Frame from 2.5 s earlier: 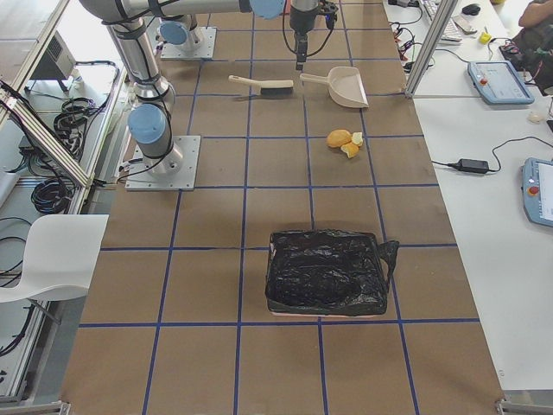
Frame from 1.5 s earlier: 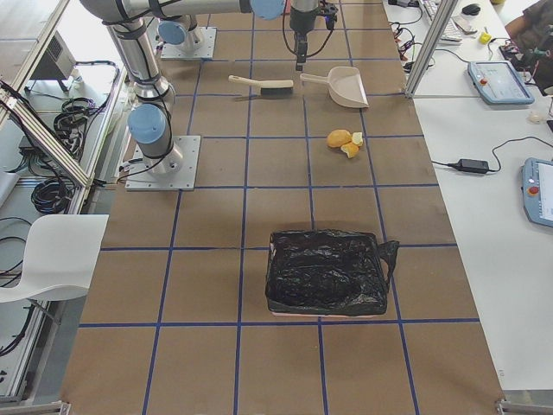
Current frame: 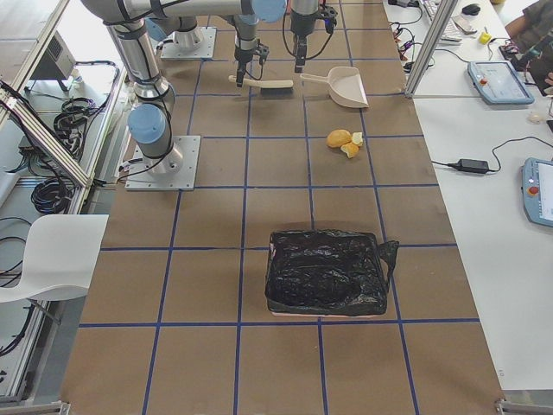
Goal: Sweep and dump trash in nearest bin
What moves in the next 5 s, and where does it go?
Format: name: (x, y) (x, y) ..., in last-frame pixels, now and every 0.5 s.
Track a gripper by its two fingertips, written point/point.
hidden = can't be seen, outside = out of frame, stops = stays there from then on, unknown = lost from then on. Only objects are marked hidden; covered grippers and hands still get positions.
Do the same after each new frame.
cream hand brush: (264, 85) (264, 85) (264, 81) (264, 72) (265, 63) (265, 57) hidden hidden hidden hidden hidden
robot's left gripper: (243, 73)/(239, 87) (241, 77)/(239, 89) (241, 80)/(239, 88) (241, 81)/(240, 84) (240, 69)/(240, 72) (247, 42)/(247, 45) (262, 7)/(262, 10) outside outside outside outside
robot's right gripper: (296, 55)/(298, 72) (297, 56)/(298, 73) (297, 56)/(298, 73) (297, 56)/(298, 73) (297, 57)/(298, 74) (296, 56)/(298, 74) (303, 56)/(305, 72) (312, 59)/(314, 74) (311, 63)/(314, 77) (309, 72)/(312, 86) (308, 75)/(310, 87)

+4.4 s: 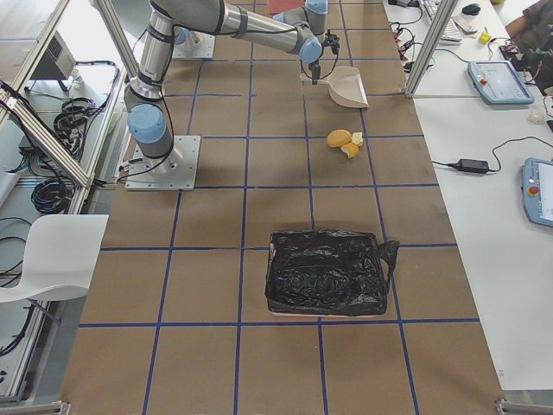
beige dustpan: (342, 86) (342, 86) (342, 86) (342, 86) (342, 86) (344, 84) (351, 85) (354, 92) (356, 102) (351, 128) (345, 157)
robot's left gripper: outside outside outside outside outside outside outside outside outside (283, 3)/(283, 6) (296, 29)/(295, 32)
robot's right gripper: (311, 70)/(314, 84) (308, 75)/(310, 88) (307, 75)/(309, 87) (308, 76)/(309, 87) (308, 77)/(309, 84) (310, 76)/(311, 81) (315, 79)/(318, 84) (319, 85)/(323, 90) (322, 104)/(328, 109) (326, 138)/(335, 142) (339, 177)/(349, 178)

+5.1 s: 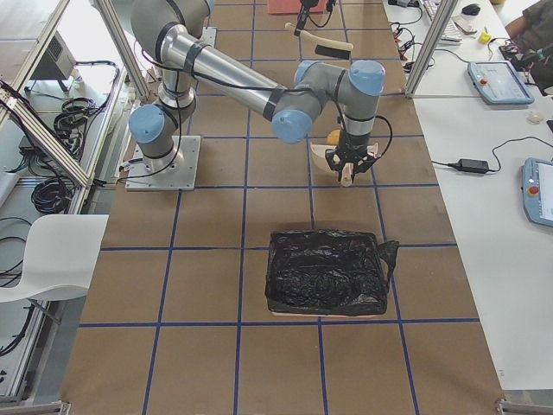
cream hand brush: (322, 43) (325, 64) (329, 85) (332, 105) (331, 111) hidden hidden hidden hidden (334, 140) (334, 142)
beige dustpan: (344, 160) (347, 165) (350, 170) stops
robot's left gripper: (296, 33)/(296, 36) (300, 69)/(300, 73) (304, 95)/(304, 99) (306, 109)/(307, 113) (303, 116)/(305, 120) (301, 123)/(302, 127) (299, 129)/(300, 133) (300, 132)/(301, 136) (301, 132)/(303, 136) (303, 133)/(304, 137) (305, 134)/(306, 138)
robot's right gripper: (340, 179)/(351, 180) (348, 201)/(358, 201) (349, 206)/(358, 207) (348, 201)/(357, 202) stops

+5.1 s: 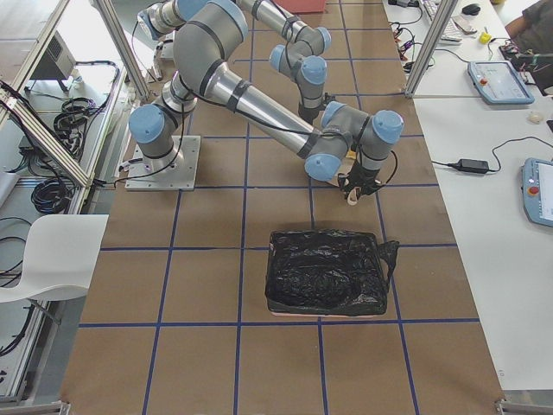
cream hand brush: (334, 142) (332, 142) (331, 143) (331, 139) (336, 122) (336, 122) (333, 133) (331, 135) (328, 135) (325, 134) (312, 120)
small bread chunk: (351, 156) hidden hidden hidden (349, 168) stops
robot's left gripper: (305, 134)/(306, 138) (304, 138)/(303, 142) (302, 142)/(299, 146) (301, 134)/(298, 137) (309, 117)/(308, 121) (307, 114)/(307, 118) (300, 123)/(300, 127) (301, 131)/(300, 134) (300, 137)/(298, 140) (299, 132)/(296, 135) (292, 113)/(290, 116)

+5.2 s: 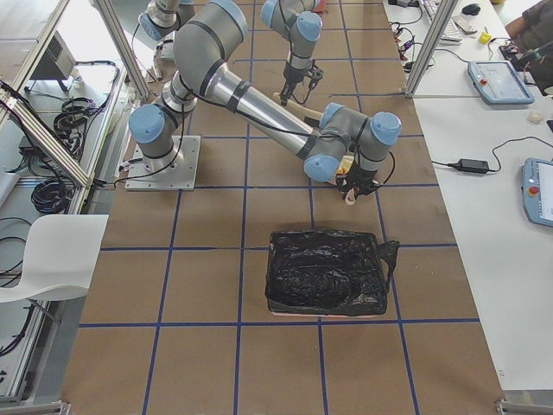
cream hand brush: (306, 113) (289, 99) (272, 85) (270, 83) (273, 84) stops
beige dustpan: (351, 171) (352, 173) (352, 174) (344, 201) (333, 233) (326, 262) (323, 284) (323, 296) (327, 295) (331, 294) (344, 261)
orange bread roll: (338, 166) (337, 166) (336, 167) (324, 188) (309, 215) (299, 232) hidden hidden hidden hidden hidden
yellow sponge piece: (347, 162) hidden hidden hidden hidden (323, 255) (323, 275) (322, 286) hidden hidden hidden
small bread chunk: (347, 169) hidden hidden hidden hidden (321, 270) (322, 289) (317, 296) (306, 289) (294, 282) (292, 281)
robot's left gripper: (286, 103)/(284, 106) (258, 81)/(257, 84) (245, 75)/(245, 78) (245, 76)/(245, 79) (250, 80)/(250, 83) (250, 81)/(250, 84) (251, 83)/(251, 86) (251, 80)/(251, 89) (253, 78)/(253, 88) (274, 53)/(274, 65) (295, 14)/(294, 26)
robot's right gripper: (344, 197)/(353, 199) (346, 196)/(355, 197) (345, 200)/(354, 202) (313, 222)/(323, 227) (278, 261)/(289, 268) (270, 307)/(281, 315) (272, 331)/(284, 339) (286, 328)/(299, 335) (299, 332)/(313, 337) (312, 321)/(327, 326) (320, 294)/(335, 299)

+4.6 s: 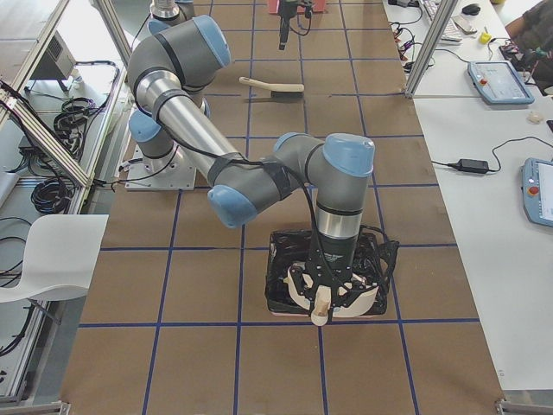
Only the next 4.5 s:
beige dustpan: (332, 294) (349, 248) (366, 202) (380, 160) (382, 132) (374, 114) (368, 104) (362, 94) (357, 85) (353, 88)
robot's left gripper: (281, 41)/(281, 52) (296, 7)/(296, 19) outside/(294, 8) outside/(293, 2) stops
robot's right gripper: (314, 317)/(329, 322) (322, 278)/(337, 283) (339, 212)/(352, 216) (338, 170)/(348, 175) (342, 136)/(350, 142) (335, 112)/(340, 117) (327, 96)/(331, 101) (322, 87)/(324, 91) (322, 79)/(324, 84) (318, 79)/(319, 84)

